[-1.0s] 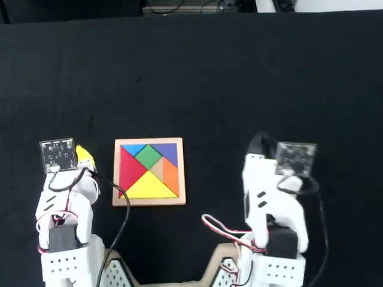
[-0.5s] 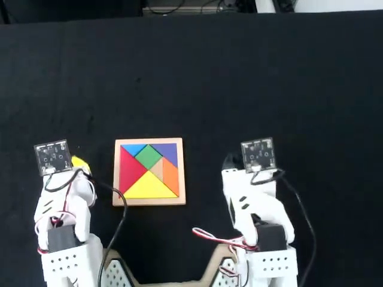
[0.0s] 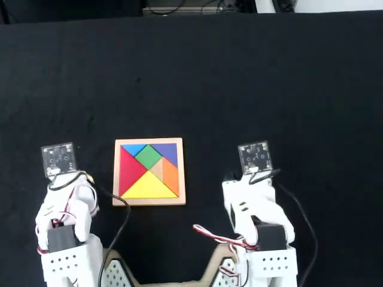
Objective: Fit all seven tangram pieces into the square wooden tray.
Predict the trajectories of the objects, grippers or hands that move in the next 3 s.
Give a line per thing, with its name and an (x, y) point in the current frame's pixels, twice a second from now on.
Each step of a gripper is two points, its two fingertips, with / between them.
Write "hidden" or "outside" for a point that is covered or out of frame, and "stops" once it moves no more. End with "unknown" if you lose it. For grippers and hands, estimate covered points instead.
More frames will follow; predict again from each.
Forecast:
left gripper: (79, 172)/(74, 173) (83, 181)/(78, 181) (86, 188)/(81, 188) stops
right gripper: (235, 172)/(230, 173) (244, 181)/(239, 182) (252, 189)/(247, 189) stops

